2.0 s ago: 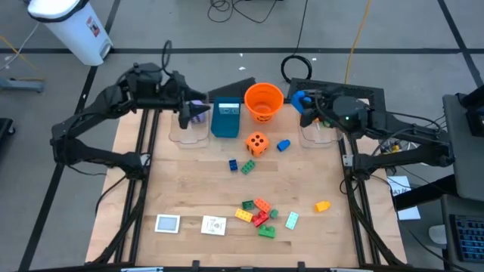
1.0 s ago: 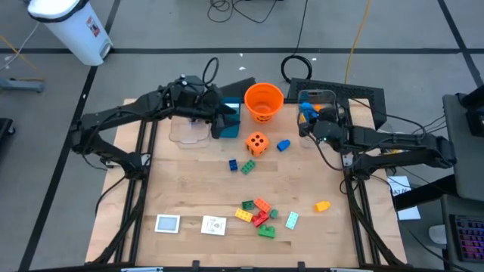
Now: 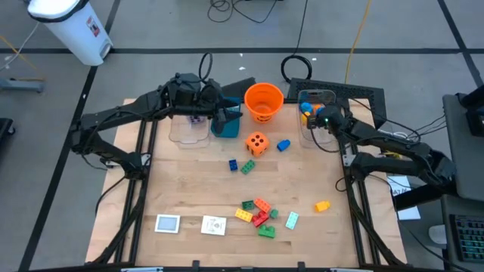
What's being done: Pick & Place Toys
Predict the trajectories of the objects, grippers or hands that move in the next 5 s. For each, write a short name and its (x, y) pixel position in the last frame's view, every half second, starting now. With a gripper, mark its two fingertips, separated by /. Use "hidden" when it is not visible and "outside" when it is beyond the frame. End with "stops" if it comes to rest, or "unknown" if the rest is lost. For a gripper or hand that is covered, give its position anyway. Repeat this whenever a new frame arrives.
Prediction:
robot's left gripper: (238, 104)/(243, 114) (238, 103)/(243, 112) (237, 101)/(242, 110) (236, 98)/(241, 106) (236, 98)/(242, 106) (236, 98)/(242, 106) (229, 93)/(233, 103) (191, 89)/(191, 102) (199, 141)/(196, 154) (208, 164)/(205, 176) (210, 165)/(206, 177)
robot's right gripper: (318, 113)/(324, 113) (314, 116)/(319, 116) (314, 119)/(318, 118) (313, 117)/(318, 117) (312, 118)/(318, 117) (308, 112)/(314, 112) (303, 96)/(309, 94) (287, 104)/(291, 100) (267, 132)/(269, 125) (267, 185)/(267, 178) (280, 189)/(280, 182)

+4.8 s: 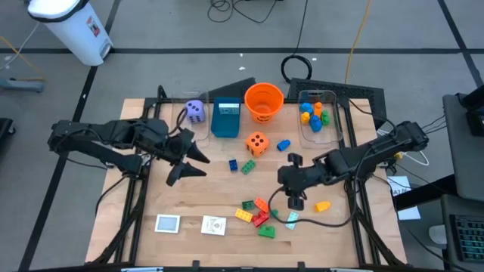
robot's left gripper: (210, 163)/(207, 175) (208, 168)/(204, 181) (208, 163)/(205, 176) (210, 159)/(208, 173) (212, 147)/(212, 160) (213, 140)/(214, 152) (213, 138)/(214, 150) stops
robot's right gripper: (279, 189)/(279, 182) (269, 184)/(269, 177) (259, 185)/(258, 175) (273, 176)/(272, 164) (280, 161)/(279, 150) (284, 153)/(280, 141) (285, 151)/(280, 139) (285, 152)/(281, 140) (283, 150)/(280, 141) (284, 147)/(282, 141) (272, 134)/(272, 127)

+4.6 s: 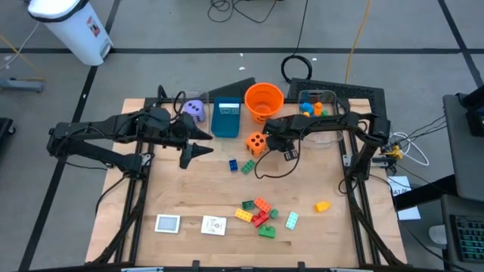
blue toy block with peg: hidden hidden (264, 82) (247, 87) (246, 87) (245, 88) (244, 90) (244, 89) (243, 89) (241, 90) (231, 97)
robot's left gripper: (213, 138)/(214, 150) (215, 133)/(216, 144) (220, 111)/(220, 121) (233, 95)/(232, 105) (239, 93)/(238, 104) (239, 88)/(239, 99) (242, 90)/(241, 100) (242, 92)/(241, 97) (241, 94)/(241, 99) (239, 90)/(238, 96) (221, 93)/(221, 101)
robot's right gripper: (283, 146)/(281, 140) (268, 126)/(270, 119) (261, 83)/(263, 79) (248, 87)/(248, 82) (249, 88)/(248, 82) (247, 89)/(247, 84) (244, 91)/(244, 86) (244, 91)/(244, 86) (244, 92)/(244, 86) (249, 89)/(249, 81) (262, 91)/(263, 80)

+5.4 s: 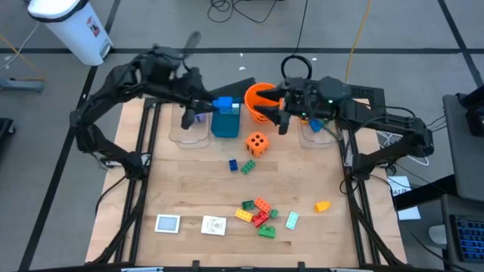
blue toy block with peg: (222, 104) (232, 128) (237, 134) (240, 135) (240, 134) (240, 132) (238, 126) (234, 104) (237, 86) stops
robot's left gripper: (219, 104)/(219, 111) (226, 129)/(225, 136) (230, 132)/(229, 139) (236, 132)/(235, 139) (238, 133)/(237, 139) (238, 132)/(237, 139) (235, 121)/(234, 134) (220, 83)/(221, 96) (235, 89)/(234, 102) (244, 81)/(243, 95) (239, 79)/(238, 91)
robot's right gripper: (253, 107)/(256, 95) (241, 134)/(243, 120) (240, 139)/(242, 125) (240, 141)/(242, 127) (239, 140)/(241, 127) (239, 137)/(240, 130) (236, 130)/(238, 123) (230, 109)/(231, 102) (237, 88)/(237, 80) stops

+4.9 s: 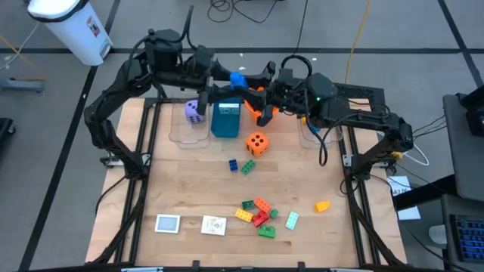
blue toy block with peg: (238, 82) (238, 82) (238, 82) (239, 86) (239, 90) (240, 94) (245, 100) (246, 100) (248, 97) (276, 85) (293, 96)
robot's left gripper: (239, 77)/(238, 91) (240, 82)/(239, 91) (240, 83)/(239, 92) (240, 82)/(239, 92) (234, 88)/(234, 97) (242, 96)/(242, 106) (245, 100)/(245, 109) (245, 100)/(245, 110) (245, 99)/(245, 111) (220, 76)/(221, 91) (196, 75)/(198, 89)
robot's right gripper: (236, 89)/(237, 81) (236, 89)/(237, 81) (236, 90)/(237, 81) (238, 83)/(240, 72) (242, 82)/(244, 71) (241, 89)/(243, 78) (239, 97)/(242, 87) (240, 97)/(241, 91) (241, 96)/(242, 91) (269, 79)/(272, 74) (289, 91)/(293, 88)

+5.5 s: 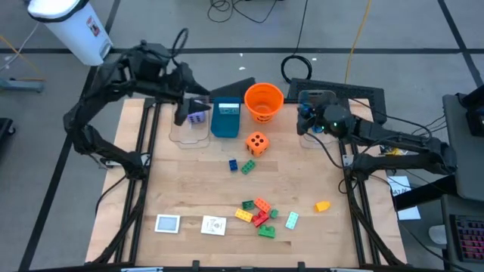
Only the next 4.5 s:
blue toy block with peg: (306, 113) hidden hidden hidden hidden (308, 138) hidden hidden (308, 140) (308, 140)
robot's left gripper: (211, 95)/(212, 109) (232, 112)/(233, 124) (236, 110)/(237, 122) (236, 109)/(237, 122) (236, 110)/(237, 122) (236, 110)/(237, 122) (224, 99)/(224, 113) (184, 105)/(182, 120) (203, 151)/(198, 165) (214, 164)/(210, 178)
robot's right gripper: (298, 108)/(303, 106) (307, 117)/(311, 115) (307, 118)/(312, 117) (304, 120)/(309, 119) (303, 120)/(309, 119) (301, 113)/(306, 111) (287, 106)/(291, 103) (274, 130)/(277, 128) (266, 159)/(265, 157) (271, 189)/(269, 183)

